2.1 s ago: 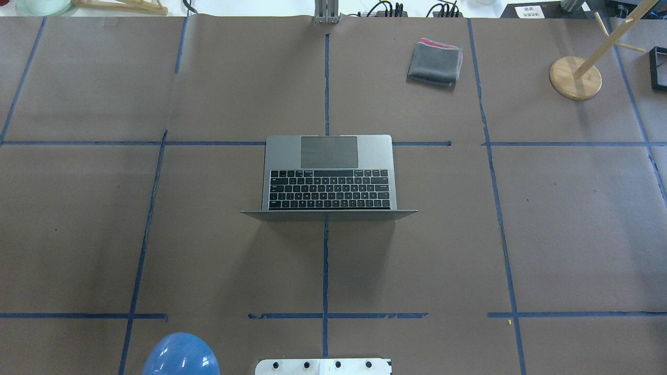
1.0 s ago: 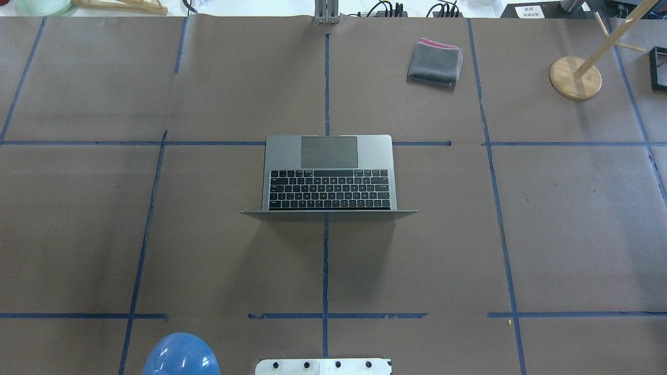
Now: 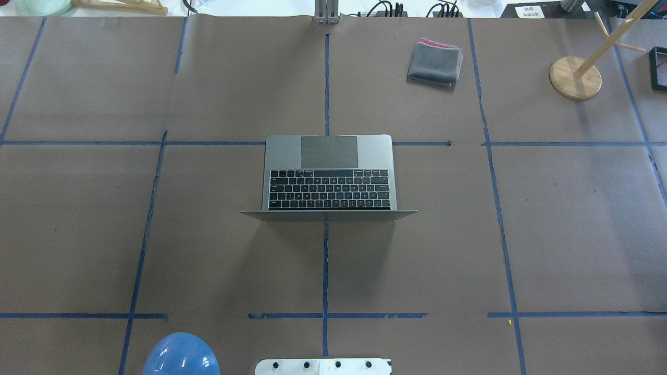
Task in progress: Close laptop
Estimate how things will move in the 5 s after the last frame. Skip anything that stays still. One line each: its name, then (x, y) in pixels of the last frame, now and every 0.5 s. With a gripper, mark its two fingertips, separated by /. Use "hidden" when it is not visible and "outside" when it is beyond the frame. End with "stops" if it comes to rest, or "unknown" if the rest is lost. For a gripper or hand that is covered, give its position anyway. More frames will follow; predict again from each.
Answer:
robot's left gripper: outside outside/(6, 128) (118, 162)/(143, 154) (222, 217)/(223, 217) (271, 276)/(271, 276) (280, 275)/(281, 275) (290, 257)/(290, 257) (292, 209)/(292, 209) (290, 173)/(291, 173) (288, 150)/(289, 149) (283, 143)/(284, 143)
robot's right gripper: outside outside (630, 163)/(638, 163) (508, 200)/(508, 200) (416, 247)/(416, 247) (380, 256)/(380, 256) (379, 248)/(379, 248) (376, 222)/(376, 222) (366, 176)/(366, 176) (358, 149)/(358, 149) (354, 147)/(354, 147)

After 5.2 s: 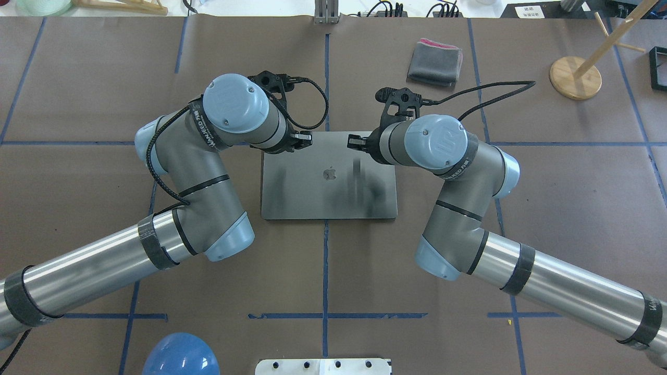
robot's left gripper: (283, 141)/(283, 141) (280, 142)/(280, 142) (278, 142)/(278, 142) (256, 123)/(279, 120) (159, 99)/(204, 97) outside/(40, 103) outside outside outside stops
robot's right gripper: (352, 145)/(352, 145) (357, 125)/(357, 125) (363, 109)/(366, 109) (382, 101)/(410, 109) (465, 125)/(510, 122) (598, 139)/(641, 128) outside outside outside stops

